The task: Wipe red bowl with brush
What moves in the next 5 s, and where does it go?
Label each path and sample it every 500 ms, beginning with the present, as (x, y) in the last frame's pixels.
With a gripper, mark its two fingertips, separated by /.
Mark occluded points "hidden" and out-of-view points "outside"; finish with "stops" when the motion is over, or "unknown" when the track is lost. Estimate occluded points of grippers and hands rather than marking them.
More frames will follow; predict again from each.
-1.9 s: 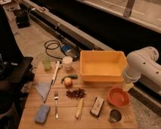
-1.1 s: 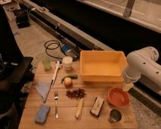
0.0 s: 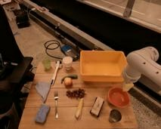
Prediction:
robot's right gripper: (124, 91)/(120, 76) (124, 90)/(120, 75) (113, 83)/(104, 69) (106, 82)/(96, 70) (101, 78)/(89, 67) (81, 74)/(69, 65) (74, 75)/(61, 65) (71, 72)/(57, 65) (59, 70)/(46, 66) (58, 71)/(44, 67) (59, 71)/(46, 67)

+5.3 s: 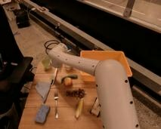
white dish brush: (56, 72) (56, 72) (56, 71) (55, 70) (55, 68) (56, 60) (62, 58) (70, 65) (78, 75) (83, 79) (88, 84)
robot's right gripper: (60, 72)/(48, 68) (60, 73)/(49, 70) (59, 74)/(51, 73) (55, 74)/(54, 74) (55, 69)/(54, 69) (56, 60)/(55, 60) (62, 57)/(61, 57) (70, 64)/(69, 63) (77, 74)/(76, 74) (83, 87)/(83, 86) (83, 87)/(83, 86)

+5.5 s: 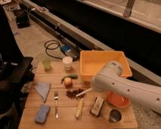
white dish brush: (93, 89) (108, 93) (113, 96) (114, 95) (115, 94) (117, 93) (116, 93) (111, 93) (113, 94) (116, 93) (116, 91)
red bowl: (119, 97) (119, 97) (119, 97) (119, 97) (120, 96) (123, 96) (125, 96) (125, 96) stops
robot's right gripper: (93, 89)/(92, 88) (108, 93)/(107, 92) (111, 96)/(110, 95) (112, 94)/(111, 93) (111, 94)/(111, 93) (116, 94)/(116, 92) (113, 92)/(113, 91) (108, 93)/(108, 92) (109, 95)/(109, 93) (116, 92)/(116, 91) (115, 90)/(115, 89)

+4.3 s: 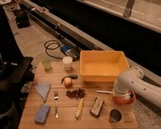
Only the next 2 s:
white dish brush: (116, 93) (116, 92) (117, 91) (118, 93) (121, 92)
robot's right gripper: (113, 94)/(113, 92) (116, 90)/(116, 89) (113, 91)/(113, 90) (117, 93)/(116, 92) (118, 91)/(117, 90)

